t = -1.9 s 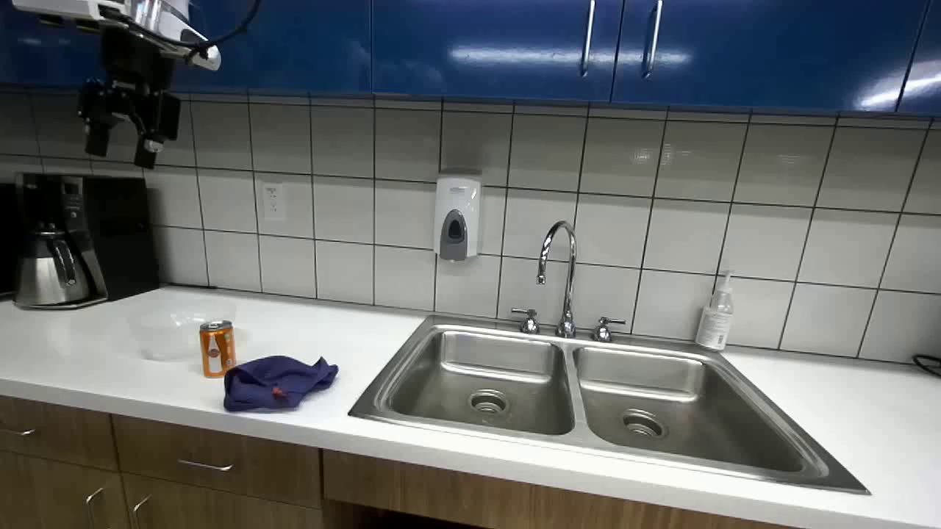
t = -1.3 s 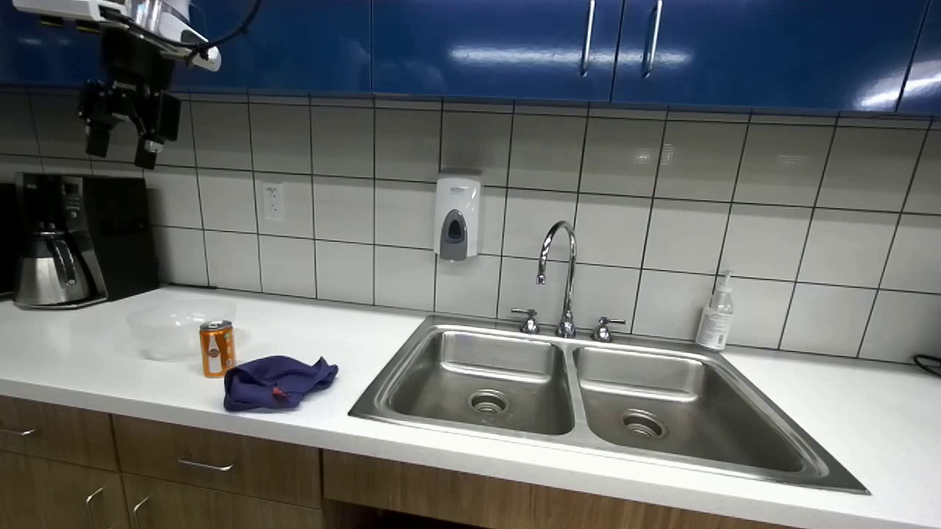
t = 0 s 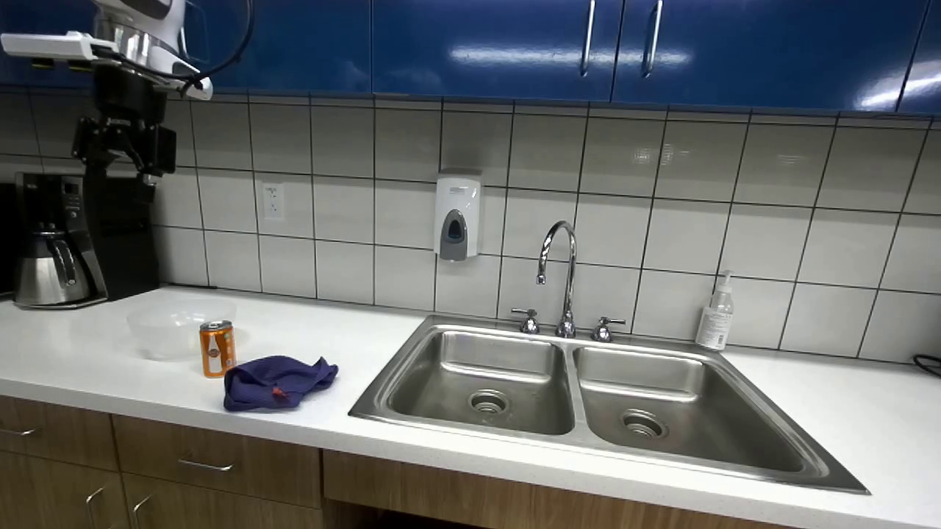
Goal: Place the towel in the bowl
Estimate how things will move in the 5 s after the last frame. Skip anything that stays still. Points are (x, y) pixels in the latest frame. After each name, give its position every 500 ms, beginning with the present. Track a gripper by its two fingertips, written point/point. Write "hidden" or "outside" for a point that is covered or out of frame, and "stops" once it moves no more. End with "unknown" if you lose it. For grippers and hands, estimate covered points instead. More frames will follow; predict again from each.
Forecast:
gripper: (147, 202)/(98, 194) (181, 231)/(135, 227) (223, 265)/(185, 259) (254, 294)/(225, 288) (270, 316)/(250, 311) (264, 335)/(249, 330) (261, 342)/(248, 336) (264, 356)/(253, 347) (275, 381)/(266, 371) (267, 387)/(261, 378) (264, 379)/(263, 377)

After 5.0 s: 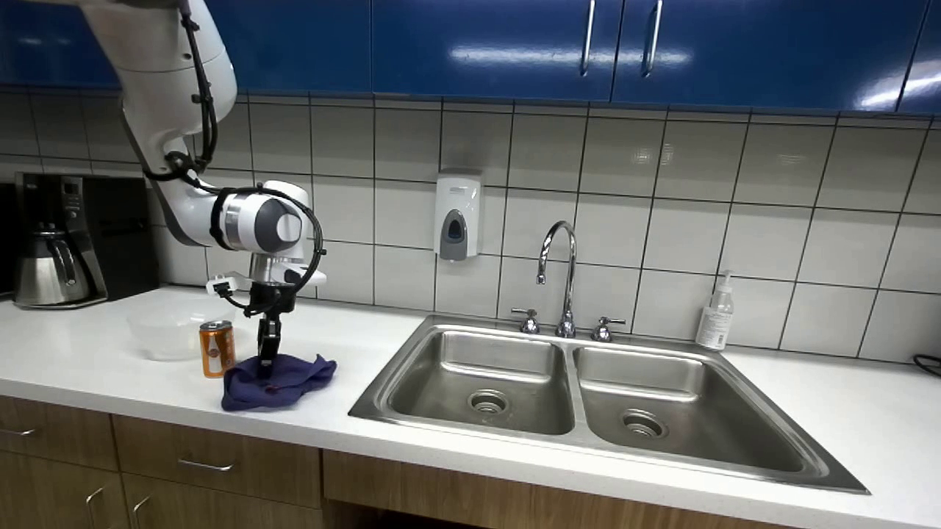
dark blue towel: (273, 381) (276, 355) (264, 325) (244, 285) (221, 254) (193, 234) (175, 233) (163, 242) (150, 250) (143, 258) (141, 268)
gripper: (264, 379)/(263, 377) (265, 343)/(264, 342) (259, 294)/(258, 293) (250, 248)/(249, 247) (218, 199)/(217, 199) (191, 182)/(191, 182) (174, 181)/(173, 180) (164, 197)/(163, 197) (151, 210)/(150, 209) (143, 218)/(142, 218) (139, 228)/(138, 228)

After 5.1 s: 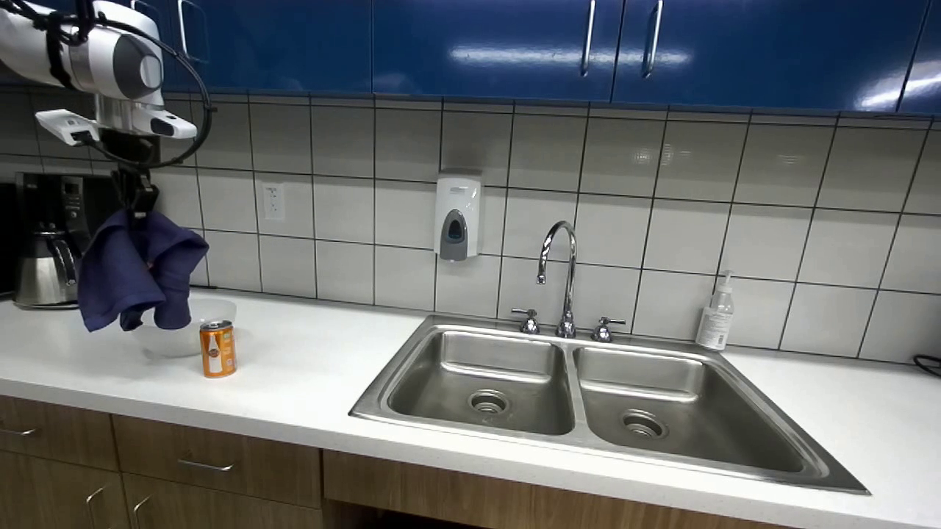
dark blue towel: (141, 269) (145, 273) (148, 276) (153, 280) (160, 283) (162, 287) (162, 294) (163, 301) (163, 309) (160, 319) (160, 319)
gripper: (139, 229)/(138, 228) (141, 232)/(140, 232) (148, 237)/(147, 236) (151, 241)/(150, 241) (163, 248)/(163, 247) (168, 251)/(167, 251) (171, 265)/(170, 264) (172, 274)/(171, 273) (176, 285)/(176, 284) (179, 291)/(170, 281) (176, 291)/(159, 275)

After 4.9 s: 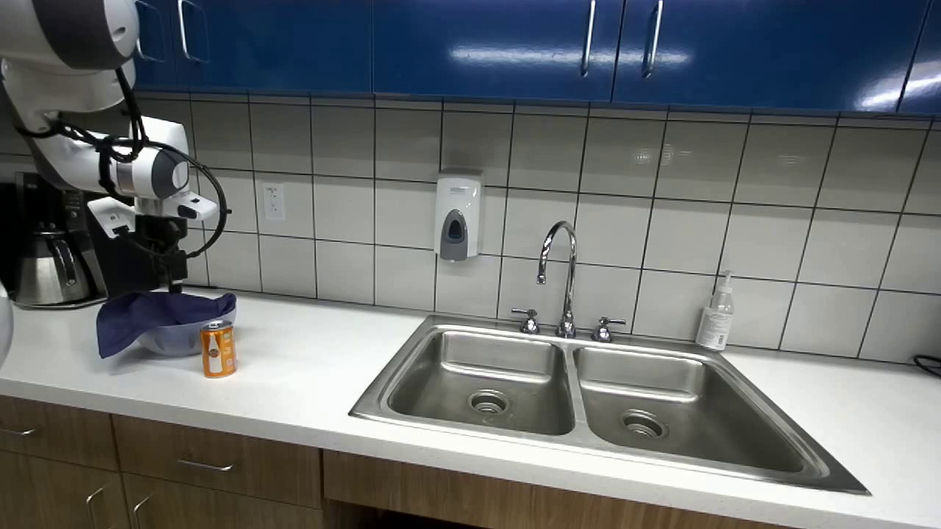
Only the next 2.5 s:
gripper: (177, 292)/(160, 275) (175, 283)/(158, 267) (182, 279)/(166, 264) (192, 278)/(175, 264) (201, 273)/(185, 259) (186, 266)/(172, 255)

